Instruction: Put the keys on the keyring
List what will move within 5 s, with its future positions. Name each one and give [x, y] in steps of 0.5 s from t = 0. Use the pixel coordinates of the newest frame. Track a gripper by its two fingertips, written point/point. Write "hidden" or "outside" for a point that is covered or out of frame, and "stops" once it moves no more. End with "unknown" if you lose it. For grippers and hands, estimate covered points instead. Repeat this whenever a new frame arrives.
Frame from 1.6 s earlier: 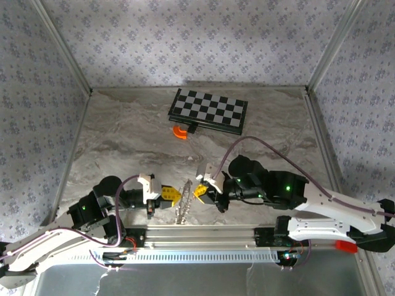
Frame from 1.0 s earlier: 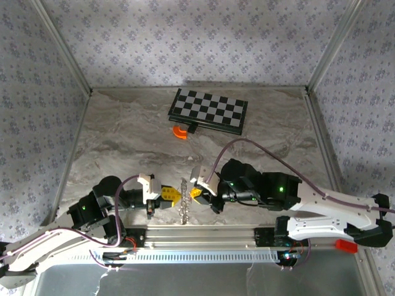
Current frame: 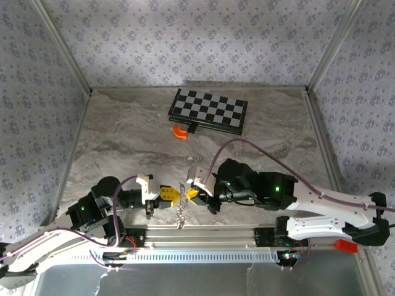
large metal keyring with small rings: [181, 206] [182, 205] [183, 205] [183, 204] [183, 204] [183, 205] [182, 206] [181, 207] [180, 208] [182, 206] [184, 198]

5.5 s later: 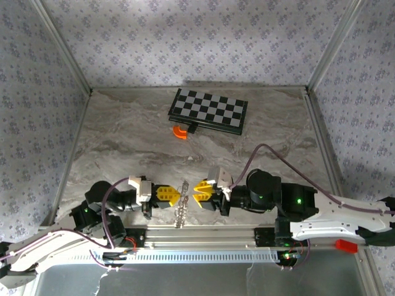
large metal keyring with small rings: [182, 205] [180, 204] [179, 204] [178, 204] [178, 205] [177, 205] [176, 206] [177, 205] [180, 203] [189, 203] [196, 203]
robot's left gripper: [181, 193]/[181, 193] [177, 193]/[177, 193] [177, 193]/[177, 193] [177, 193]/[177, 194] [177, 194]/[177, 194] [177, 194]/[177, 194] [177, 195]/[177, 195] [177, 195]/[177, 195] [177, 195]/[177, 195] [171, 185]/[173, 194] [185, 189]/[187, 196]
robot's right gripper: [193, 196]/[195, 189] [185, 203]/[187, 196] [183, 200]/[184, 195] [183, 196]/[184, 192] [180, 199]/[181, 195] [179, 199]/[180, 196] [179, 198]/[179, 198] [180, 197]/[180, 194] [179, 196]/[179, 195] [193, 193]/[193, 193] [199, 193]/[199, 192]

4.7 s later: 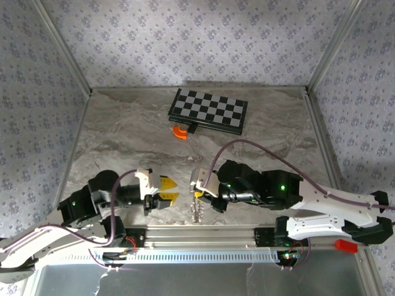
robot's left gripper: [177, 185]/[179, 193] [188, 191]/[190, 198] [191, 192]/[192, 196] [192, 194]/[192, 194] [191, 193]/[191, 193] [193, 194]/[193, 194] [192, 189]/[192, 196] [192, 188]/[193, 195] [196, 192]/[196, 192] [196, 191]/[196, 191] [199, 191]/[199, 191]

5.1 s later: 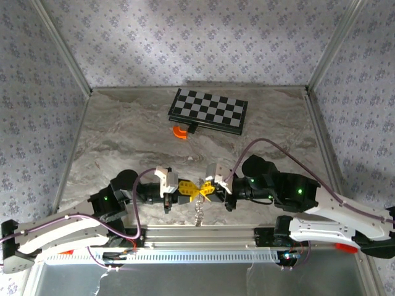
robot's left gripper: [199, 189]/[199, 190] [197, 184]/[197, 189] [196, 188]/[196, 188] [194, 188]/[194, 189] [198, 190]/[198, 190] [195, 183]/[196, 188] [195, 187]/[196, 190] [194, 190]/[194, 190] [194, 189]/[194, 189] [197, 191]/[197, 191] [191, 184]/[192, 191]

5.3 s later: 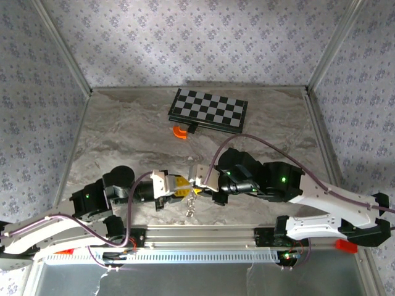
robot's right gripper: [195, 188]/[195, 188] [195, 190]/[195, 190] [194, 195]/[194, 188] [192, 194]/[193, 183] [195, 191]/[195, 184] [198, 191]/[199, 186] [197, 190]/[197, 190] [199, 198]/[199, 190] [200, 197]/[201, 185] [194, 198]/[194, 189] [192, 194]/[192, 193]

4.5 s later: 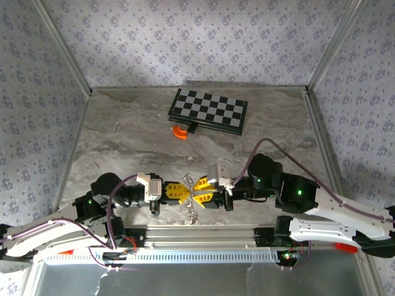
small red-headed key: [193, 194] [192, 188] [191, 184] hidden hidden hidden hidden hidden hidden hidden hidden
robot's left gripper: [190, 191]/[190, 191] [190, 191]/[190, 191] [189, 180]/[190, 185] [191, 185]/[192, 186] [193, 190]/[193, 190] [194, 190]/[194, 190] [195, 189]/[195, 189] [195, 184]/[195, 186] [194, 188]/[194, 188] [189, 189]/[189, 189] [191, 191]/[192, 191]
robot's right gripper: [194, 198]/[194, 189] [192, 193]/[192, 193] [195, 186]/[195, 186] [196, 188]/[196, 188] [197, 192]/[197, 190] [198, 193]/[198, 188] [198, 190]/[198, 190] [198, 186]/[198, 186] [198, 190]/[198, 190] [195, 197]/[195, 188] [192, 195]/[192, 189]

